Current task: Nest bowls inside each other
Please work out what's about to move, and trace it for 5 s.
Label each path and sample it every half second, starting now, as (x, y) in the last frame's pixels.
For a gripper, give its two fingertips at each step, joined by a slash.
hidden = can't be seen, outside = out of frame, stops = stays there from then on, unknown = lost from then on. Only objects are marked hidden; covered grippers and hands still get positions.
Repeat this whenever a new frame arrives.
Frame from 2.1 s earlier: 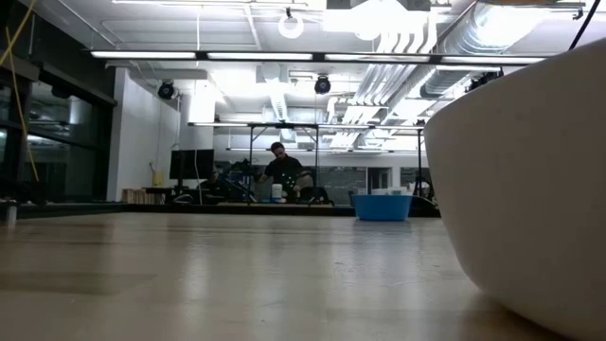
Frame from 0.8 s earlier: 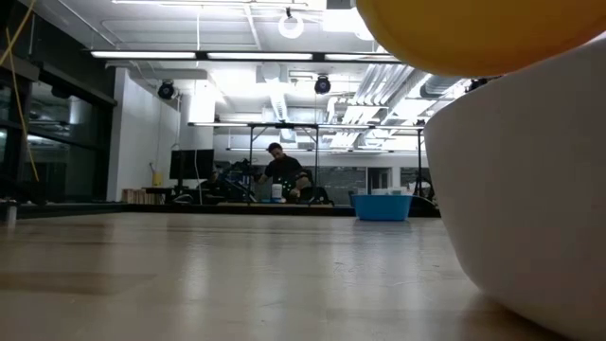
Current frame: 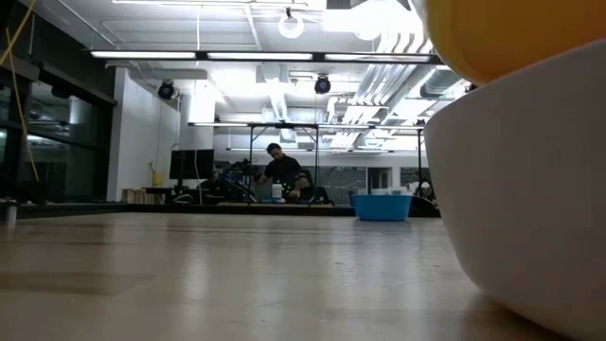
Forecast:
white bowl: (540, 188) (540, 188) (537, 192) (526, 199) stops
yellow bowl: (523, 33) (566, 36) (549, 90) (540, 97) (533, 92) (530, 94) (535, 105) (540, 116) hidden hidden hidden
robot's left gripper: outside outside outside outside outside outside outside outside outside outside (302, 11)/(287, 7)
robot's right gripper: outside outside outside outside outside outside outside outside outside outside outside/(604, 65)

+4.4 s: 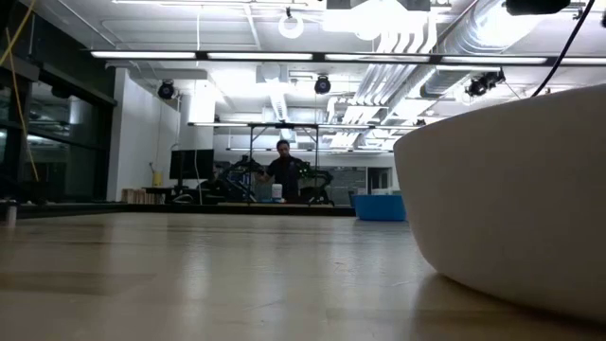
robot's left gripper: outside outside outside (160, 54)/(147, 50) (164, 102)/(154, 103) (170, 105)/(162, 105) stops
robot's right gripper: outside outside (531, 127)/(506, 122) (446, 111)/(439, 107) (388, 112)/(391, 112) (383, 146)/(386, 147) (381, 192)/(382, 191) (381, 195)/(382, 193) (379, 196)/(380, 195) (379, 211)/(380, 209) (382, 211)/(382, 210)

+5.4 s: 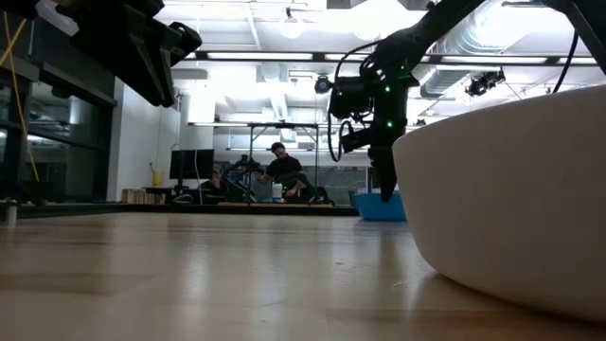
white bowl: (523, 201) (523, 201) (523, 201) (523, 201) (523, 201) (523, 201) (518, 201) (507, 200) stops
blue bowl: (384, 207) (399, 150) (463, 93) (546, 80) (542, 70) (538, 102) (537, 130) (532, 129) (529, 132) (527, 136) (526, 140)
robot's left gripper: (170, 106)/(163, 105) (165, 109)/(157, 108) (173, 103)/(166, 102) (218, 59)/(212, 55) (220, 56)/(215, 51) (220, 57)/(215, 51) (218, 58)/(214, 53) (218, 58)/(214, 53) (218, 58)/(213, 53) (215, 62)/(210, 57) (204, 92)/(200, 91)
robot's right gripper: (385, 209)/(385, 209) (394, 158)/(394, 158) (520, 79)/(519, 79) outside outside outside outside outside outside outside/(594, 12) outside

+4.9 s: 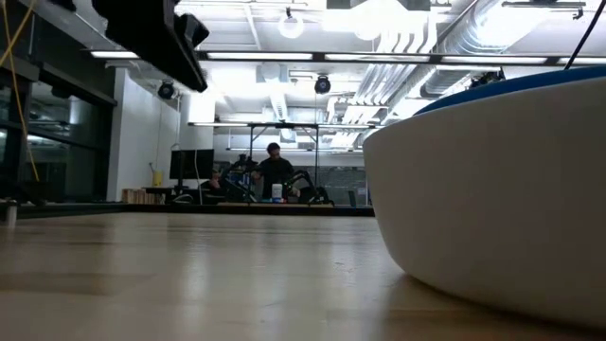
robot's left gripper: (205, 86)/(200, 84) (201, 115)/(197, 115) (220, 70)/(216, 68) (230, 56)/(227, 53) (239, 40)/(237, 36) (253, 14)/(251, 8) (258, 5)/outside stops
robot's right gripper: outside outside (560, 20)/(544, 30) (565, 31)/(551, 41) outside/(559, 5) outside outside outside outside outside outside

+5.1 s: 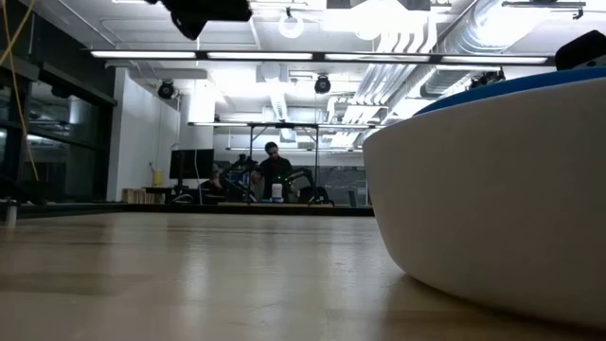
robot's left gripper: (253, 9)/(251, 2) (206, 69)/(201, 64) (169, 68)/(163, 64) (147, 63)/(141, 59) (133, 67)/(126, 64) (104, 65)/(94, 62) (60, 52)/(45, 48) stops

